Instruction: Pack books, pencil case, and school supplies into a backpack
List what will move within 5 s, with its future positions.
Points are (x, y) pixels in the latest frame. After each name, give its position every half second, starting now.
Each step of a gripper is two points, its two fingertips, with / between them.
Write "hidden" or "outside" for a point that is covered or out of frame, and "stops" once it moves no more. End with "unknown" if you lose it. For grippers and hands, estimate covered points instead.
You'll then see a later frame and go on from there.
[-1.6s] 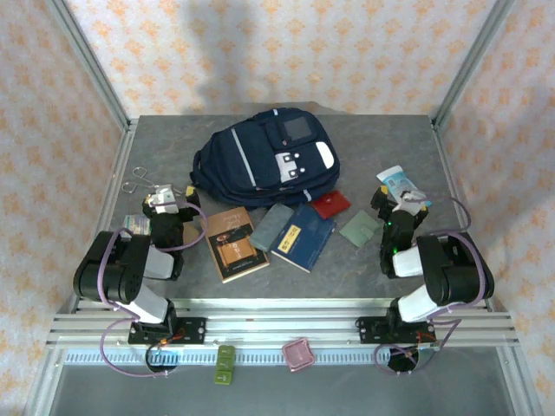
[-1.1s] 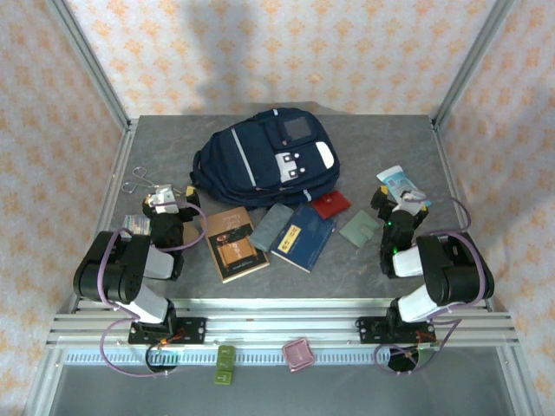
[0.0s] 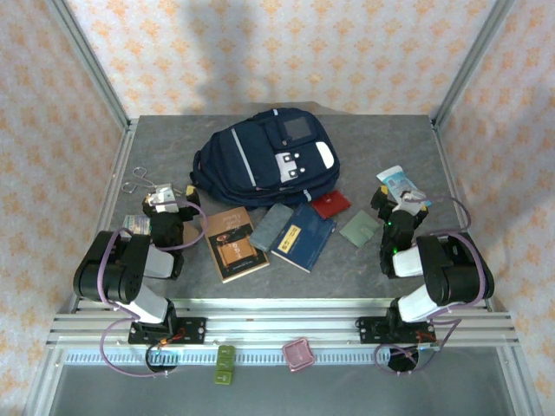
navy backpack: (267, 159) (267, 159) (267, 159) (267, 159) (266, 159) (263, 156) (261, 147) stops
left gripper: (147, 195)/(191, 185) (179, 189)/(208, 188) (211, 184)/(225, 190) (235, 184)/(240, 195) (246, 194)/(251, 203) (249, 190)/(254, 200) (250, 186)/(254, 196) (272, 194)/(274, 205) (281, 181)/(283, 192) (272, 174)/(272, 184) (270, 177)/(271, 187)
right gripper: (382, 185)/(425, 206) (357, 182)/(389, 202) (332, 178)/(353, 198) (314, 178)/(327, 197) (306, 181)/(317, 199) (305, 177)/(313, 188) (305, 152)/(311, 161) (306, 144)/(311, 153) (302, 139)/(308, 150) stops

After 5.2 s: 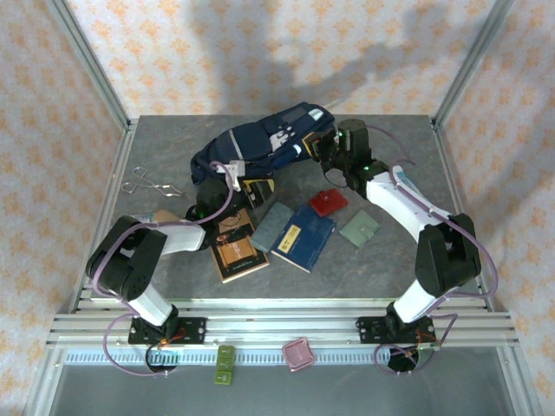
navy backpack: (261, 146) (262, 147) (262, 147) (261, 146) (261, 146) (261, 147) (271, 150) (281, 154) (290, 157) (297, 159) (298, 159)
left gripper: (272, 179)/(273, 190) (278, 185)/(279, 194) (277, 179)/(279, 189) (273, 169)/(275, 179) (270, 169)/(270, 179) (264, 173)/(265, 183) (246, 184)/(248, 191) (260, 189)/(261, 195) (273, 195)/(274, 199) (287, 197)/(288, 201) (280, 199)/(280, 202)
right gripper: (303, 140)/(308, 150) (302, 138)/(307, 148) (301, 136)/(306, 146) (300, 133)/(305, 144) (300, 133)/(305, 144) (299, 137)/(304, 147) (313, 153)/(318, 162) (317, 171)/(325, 186) (322, 189)/(332, 210) (311, 188)/(321, 211) (305, 185)/(312, 200)

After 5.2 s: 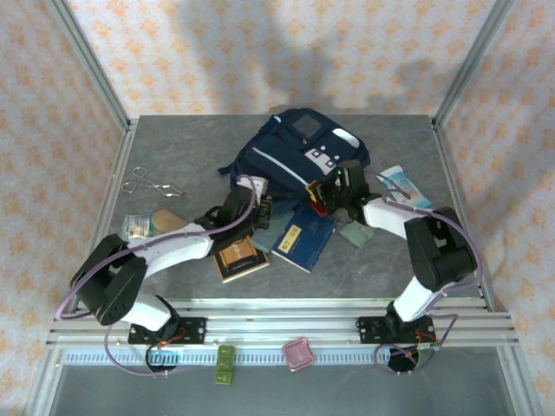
navy backpack: (297, 159) (288, 160) (280, 159) (280, 159) (283, 162) (281, 162) (276, 159) (263, 157) stops
left gripper: (271, 199)/(271, 203) (242, 187)/(243, 191) (264, 191)/(265, 194) (276, 195)/(277, 198) (283, 197)/(284, 200) (269, 195)/(270, 198) (250, 191)/(250, 194) (274, 194)/(274, 197) (275, 194)/(276, 197) (273, 194)/(274, 198) (249, 186)/(251, 190)
right gripper: (306, 186)/(311, 196) (303, 175)/(309, 184) (313, 155)/(324, 171) (309, 171)/(327, 197) (297, 185)/(313, 209) (303, 187)/(310, 196) (314, 173)/(322, 184) (322, 148)/(334, 169) (312, 176)/(327, 198) (294, 184)/(304, 201) (306, 178)/(312, 188)

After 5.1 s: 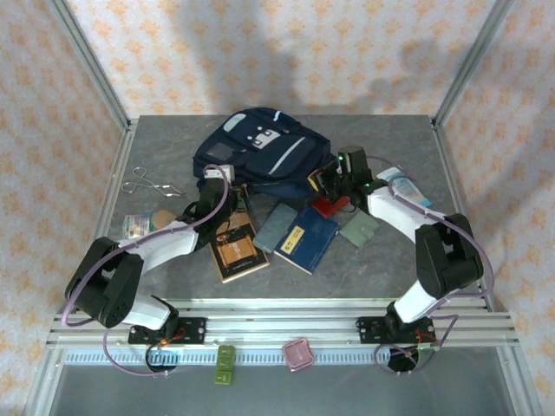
orange and black book: (234, 244) (234, 244) (234, 244) (234, 244) (234, 244) (234, 244) (235, 243) (236, 241) (235, 238) (239, 224) (247, 202)
blue book with yellow label: (307, 239) (307, 239) (307, 239) (307, 239) (308, 240) (315, 242) (322, 244) stops
gray-blue pencil case: (276, 228) (276, 228) (276, 228) (276, 228) (278, 228) (285, 228) (293, 228) stops
pale green wallet: (359, 229) (359, 229) (359, 229) (359, 229) (359, 229) hidden hidden hidden hidden hidden (371, 228)
left gripper: (245, 185)/(246, 188) (237, 183)/(238, 187) (237, 168)/(240, 176) (226, 187)/(229, 202) (212, 222)/(217, 237) (210, 231)/(217, 246) (214, 235)/(218, 247) (216, 236)/(219, 246) (218, 234)/(221, 244) (223, 219)/(226, 228) (229, 195)/(231, 203)
right gripper: (308, 177)/(314, 185) (310, 169)/(317, 178) (305, 163)/(314, 175) (279, 175)/(289, 190) (240, 199)/(243, 213) (241, 210)/(244, 224) (247, 211)/(248, 224) (246, 215)/(244, 228) (246, 221)/(242, 230) (250, 212)/(247, 220) (257, 194)/(258, 200)

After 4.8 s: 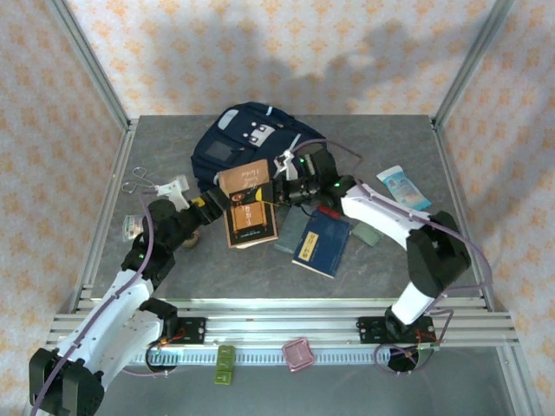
orange and black book: (247, 204) (247, 198) (246, 193) (245, 188) (242, 177) (294, 161) (349, 157) (361, 168) (359, 171) (339, 171) (315, 170)
left gripper: (229, 197)/(232, 205) (230, 192)/(231, 200) (230, 187)/(230, 196) (231, 182)/(230, 191) (228, 174)/(228, 183) (247, 163)/(250, 176) (282, 155)/(285, 172) (310, 159)/(308, 173) (313, 166)/(312, 173) (306, 158)/(304, 164) (297, 146)/(295, 152)
right gripper: (256, 195)/(256, 201) (260, 193)/(260, 199) (263, 192)/(264, 198) (267, 190)/(269, 196) (262, 190)/(265, 195) (304, 179)/(307, 185) (350, 176)/(352, 182) (358, 186)/(359, 192) (357, 188)/(358, 194) (341, 185)/(343, 190) (322, 180)/(323, 186)

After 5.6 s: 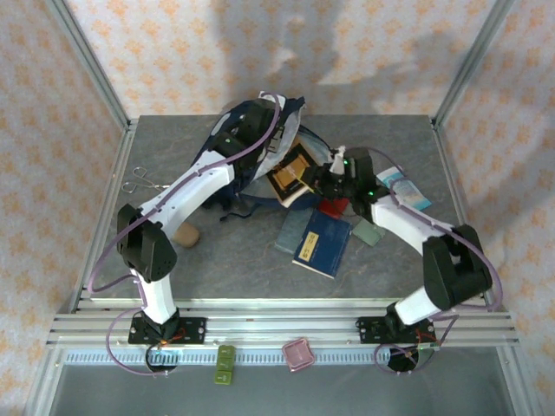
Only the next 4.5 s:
gray-blue pencil case: (293, 228) (293, 230) (292, 234) stops
left gripper: (285, 133)/(283, 137) (282, 140)/(280, 144) (281, 143)/(279, 148) (284, 145)/(282, 149) (284, 145)/(282, 149) (294, 146)/(292, 152) (301, 183)/(298, 196) (318, 224)/(315, 237) (324, 231)/(321, 243) (322, 230)/(318, 242)
right gripper: (298, 175)/(300, 180) (281, 167)/(283, 172) (271, 159)/(273, 165) (276, 160)/(280, 172) (282, 163)/(282, 178) (313, 164)/(323, 179) (341, 220)/(353, 238) (340, 232)/(353, 250) (337, 233)/(351, 252) (335, 235)/(349, 253)

